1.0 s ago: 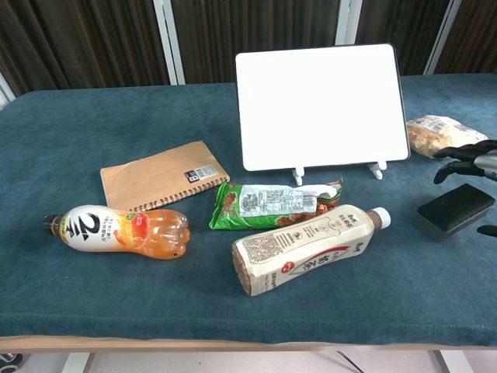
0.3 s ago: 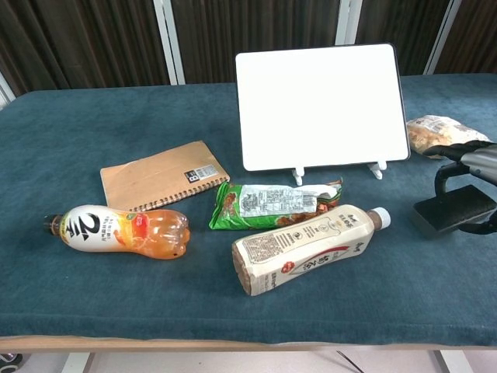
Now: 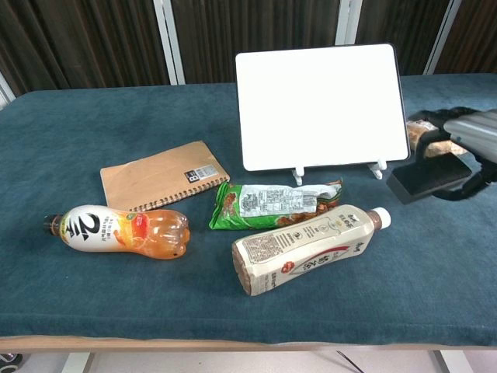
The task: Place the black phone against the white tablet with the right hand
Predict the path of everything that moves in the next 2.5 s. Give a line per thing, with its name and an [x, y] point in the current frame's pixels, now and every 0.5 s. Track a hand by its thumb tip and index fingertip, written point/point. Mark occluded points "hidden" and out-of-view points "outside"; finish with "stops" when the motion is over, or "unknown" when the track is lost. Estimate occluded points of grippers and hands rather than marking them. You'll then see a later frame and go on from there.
black phone: [429, 178] [357, 112] [321, 107] [328, 109] stops
right robot hand: [434, 194]/[419, 160] [366, 125]/[353, 95] [331, 120]/[318, 92] [335, 123]/[323, 96] [339, 126]/[306, 71] [355, 138]/[324, 73]

